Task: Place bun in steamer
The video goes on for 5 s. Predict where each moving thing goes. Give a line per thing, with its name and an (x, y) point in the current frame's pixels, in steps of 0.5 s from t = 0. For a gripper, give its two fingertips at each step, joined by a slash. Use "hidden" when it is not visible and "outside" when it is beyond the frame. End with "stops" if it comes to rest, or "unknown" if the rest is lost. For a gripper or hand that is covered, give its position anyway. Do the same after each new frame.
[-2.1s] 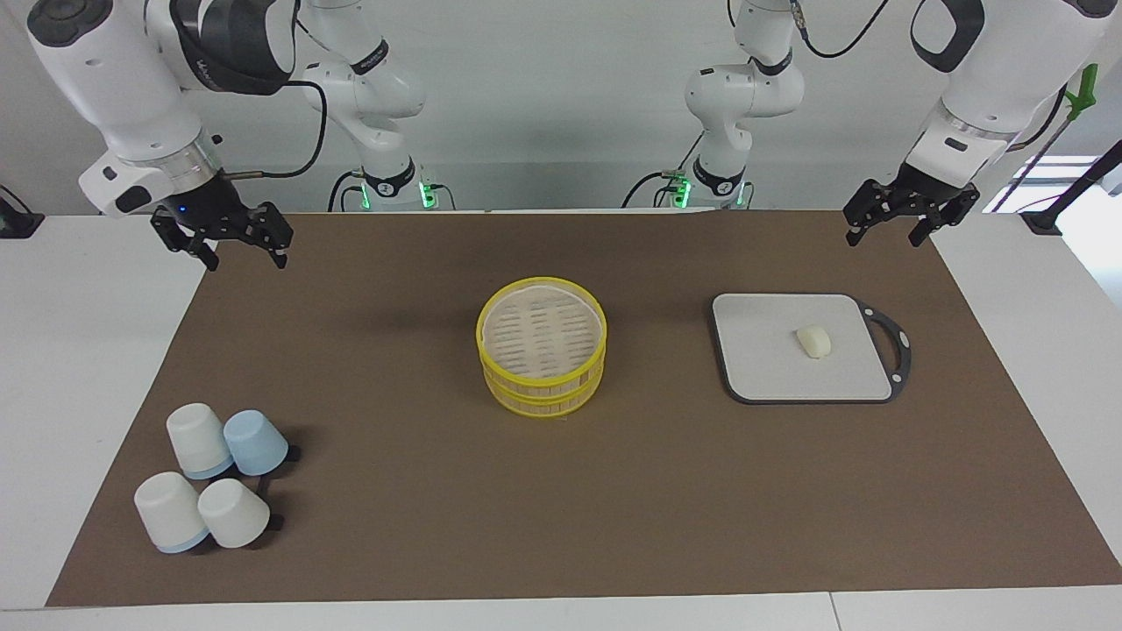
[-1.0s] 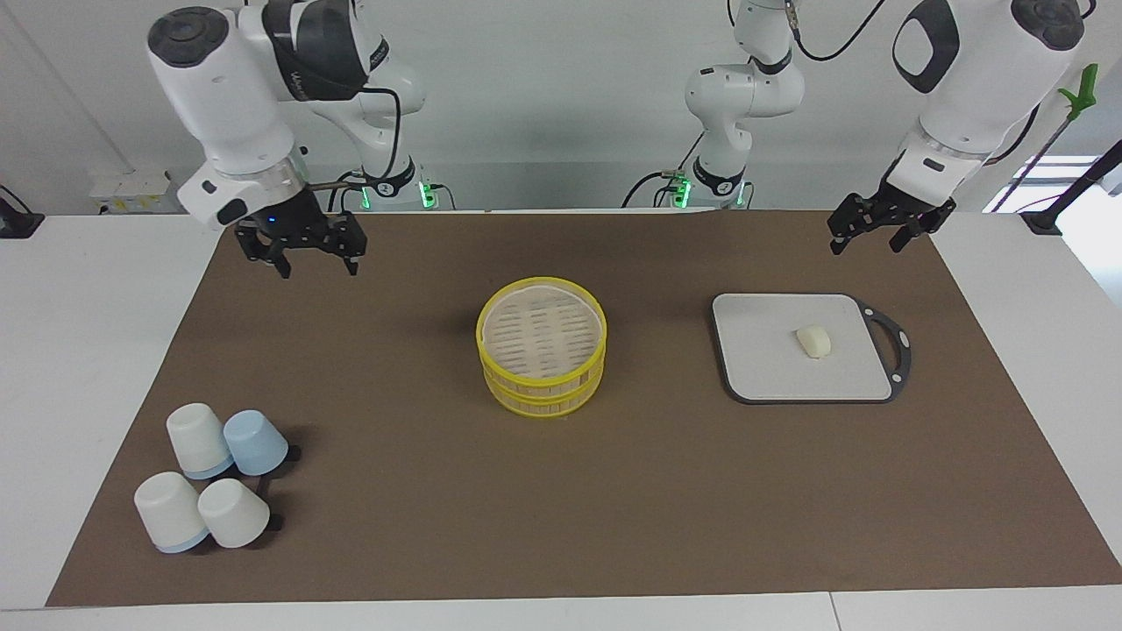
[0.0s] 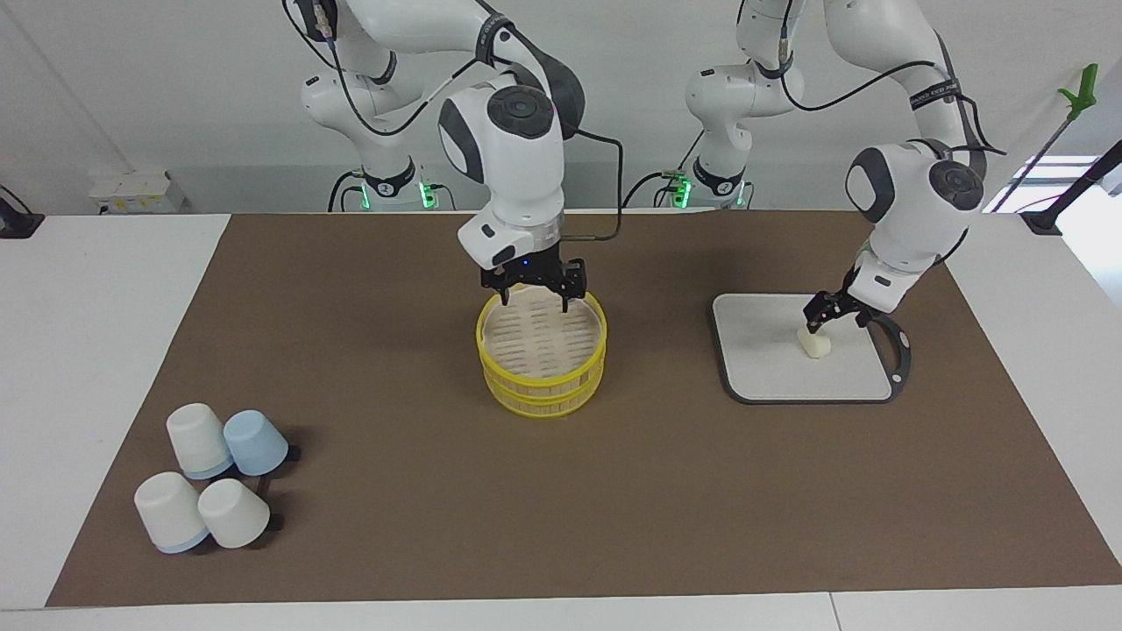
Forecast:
yellow-rimmed steamer lid: (542, 337) (542, 337) (542, 337) (542, 337) (541, 336) (538, 331) (478, 336) (415, 350) (386, 365) (346, 380) (309, 391)
small white bun: (813, 342) (813, 342) (813, 342) (814, 342) (816, 344) (819, 343) (818, 336) (757, 331) (632, 309) (569, 315) (549, 340)
robot's left gripper: (814, 331)/(859, 325) (806, 335)/(848, 328) (801, 340)/(841, 331) (798, 345)/(835, 336) (802, 346)/(827, 339) (806, 345)/(822, 341) (807, 339)/(825, 334) (727, 334)/(744, 326) (616, 313)/(633, 305) (542, 326)/(561, 320) (535, 345)/(554, 338)
robot's right gripper: (511, 304)/(565, 310) (564, 322)/(616, 326) (579, 333)/(629, 335) (580, 337)/(623, 339) (602, 338)/(607, 338) (595, 325)/(600, 326) (544, 332)/(550, 332) (491, 340)/(497, 339) (460, 351)/(466, 351) (411, 366)/(417, 365) (387, 371)/(393, 371)

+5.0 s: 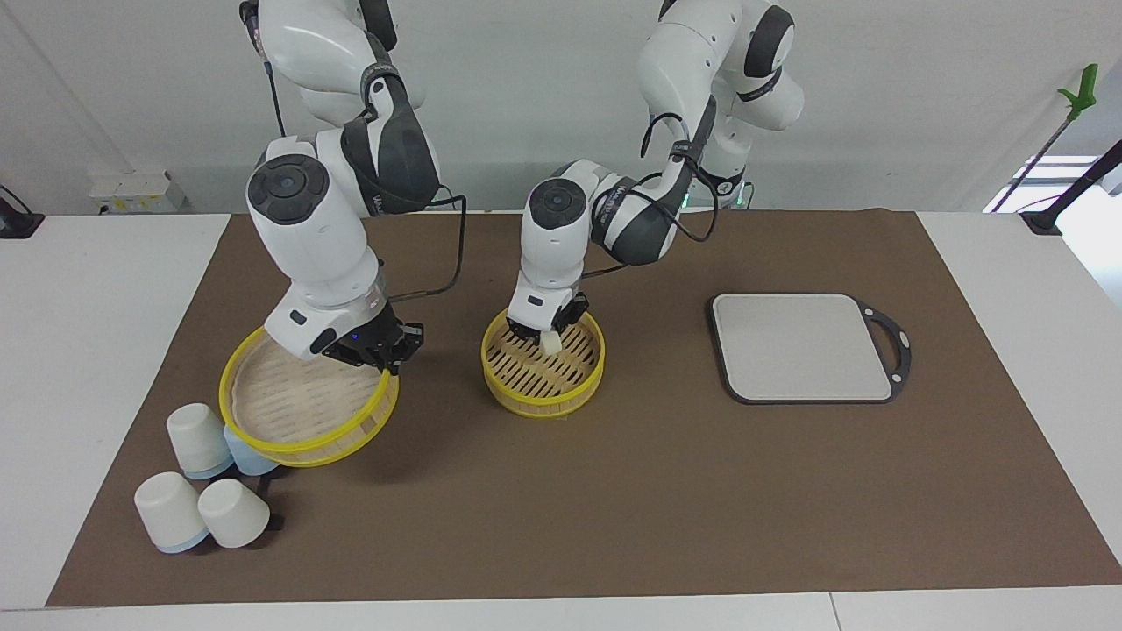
yellow-rimmed steamer lid: (309, 391) (306, 390) (307, 389) (311, 389) (332, 378) (395, 352) (496, 324) (534, 325) (547, 328) (545, 332) (542, 337)
robot's left gripper: (535, 344)/(554, 338) (536, 354)/(554, 348) (526, 357)/(561, 346) (526, 355)/(571, 339) (614, 337)/(657, 314) (728, 296)/(776, 277) (802, 262)/(854, 256) (815, 244)/(866, 243) (815, 251)/(868, 252) (817, 257)/(872, 260) (817, 257)/(872, 260)
robot's right gripper: (387, 371)/(393, 371) (385, 370)/(390, 369) (386, 369)/(391, 369) (388, 368)/(393, 368) (404, 362)/(410, 362) (496, 338)/(502, 339) (570, 320)/(575, 321) (591, 337)/(596, 337) (608, 333)/(613, 334) (606, 338)/(610, 338) (602, 343)/(607, 343)

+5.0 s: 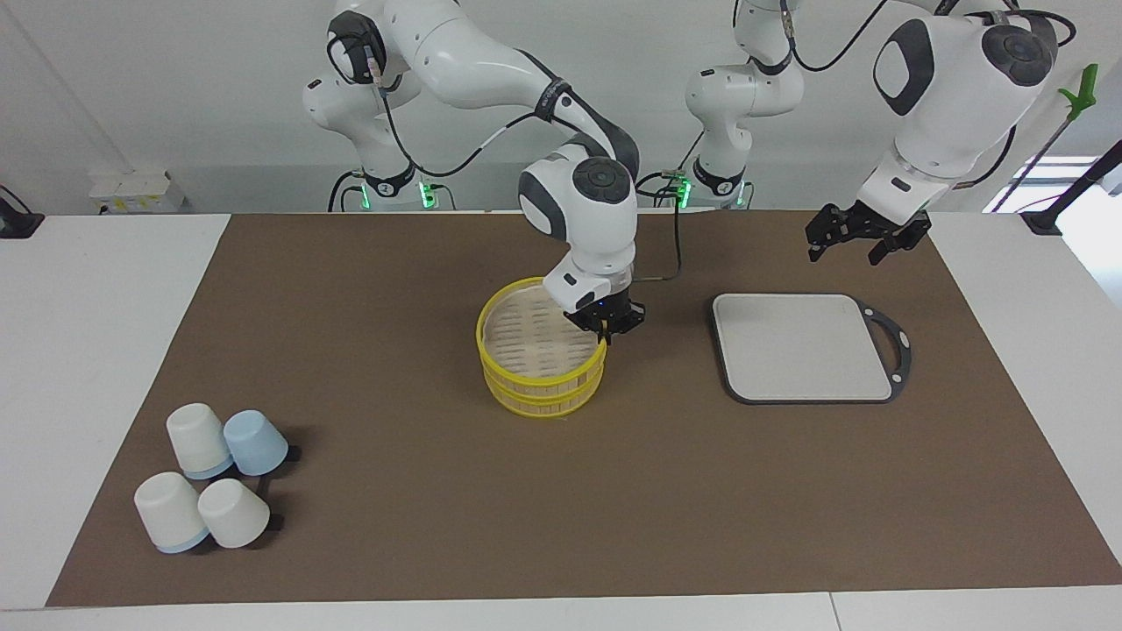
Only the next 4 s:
robot's right gripper: (602, 343)/(607, 343) (602, 345)/(609, 345) (579, 334)/(619, 336) (466, 304)/(525, 297) (296, 299)/(360, 290) (254, 286)/(315, 283) (244, 287)/(305, 285) (236, 285)/(297, 284) (234, 286)/(296, 283)

